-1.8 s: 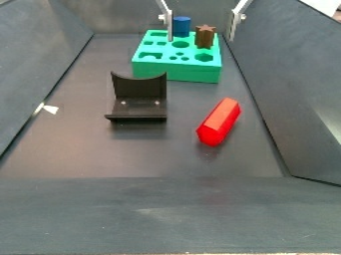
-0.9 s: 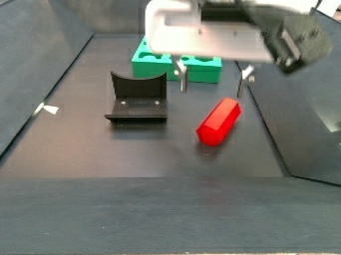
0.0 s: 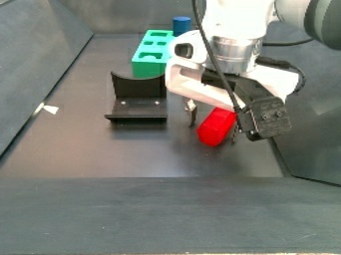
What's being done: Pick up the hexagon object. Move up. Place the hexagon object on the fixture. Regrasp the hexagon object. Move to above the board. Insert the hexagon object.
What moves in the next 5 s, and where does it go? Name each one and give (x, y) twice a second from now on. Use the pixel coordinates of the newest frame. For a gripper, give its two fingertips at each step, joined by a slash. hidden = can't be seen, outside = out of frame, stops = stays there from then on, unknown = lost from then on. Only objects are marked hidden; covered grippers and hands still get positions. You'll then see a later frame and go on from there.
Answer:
red hexagonal prism: (218, 122) (218, 123) (219, 116) (219, 108) (222, 89) (227, 62) (228, 40) (204, 38) (176, 39) (152, 32) (139, 26)
gripper: (194, 124)/(232, 137) (205, 128)/(223, 134) (204, 124)/(222, 130) (206, 119)/(223, 124) (208, 101)/(227, 107) (211, 78)/(232, 83) (216, 46)/(240, 52) (190, 47)/(212, 50) (163, 49)/(184, 51) (142, 49)/(163, 52) (125, 36)/(147, 37)

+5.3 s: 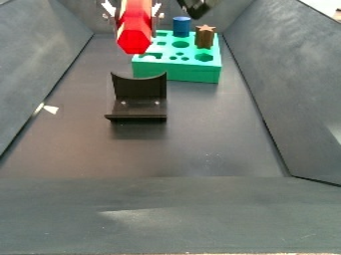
red hexagonal prism: (135, 24) (137, 37) (139, 64) (139, 84) (138, 89) stops
gripper: (124, 34)/(146, 34) (126, 38)/(147, 37) (130, 73)/(148, 72) (129, 98)/(146, 98) (121, 99)/(153, 99) (113, 82)/(154, 81) (107, 54)/(153, 53) (109, 14)/(155, 11) (112, 10)/(156, 5) stops

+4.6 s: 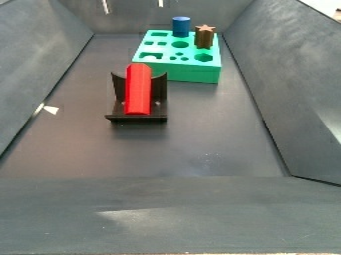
red hexagonal prism: (138, 89) (138, 89) (138, 89) (138, 89) (138, 89) (138, 89) (138, 89) (139, 88) (133, 67) (125, 40) (117, 14)
gripper: (111, 12)/(156, 7) (112, 10)/(158, 6) (111, 8)/(159, 5) (110, 7)/(159, 3) (116, 34)/(161, 30) (119, 65)/(161, 62) (121, 85)/(159, 83) (121, 86)/(159, 84) (126, 73)/(144, 72) (118, 40)/(137, 37) (106, 4)/(128, 0)

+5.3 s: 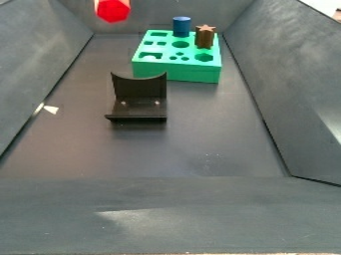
red hexagonal prism: (112, 1) hidden hidden hidden hidden hidden hidden (184, 1) (193, 14) (203, 30) (208, 37)
gripper: outside outside outside outside outside outside outside outside (187, 4)/(201, 7) (198, 24)/(211, 28) (204, 29)/(216, 34)

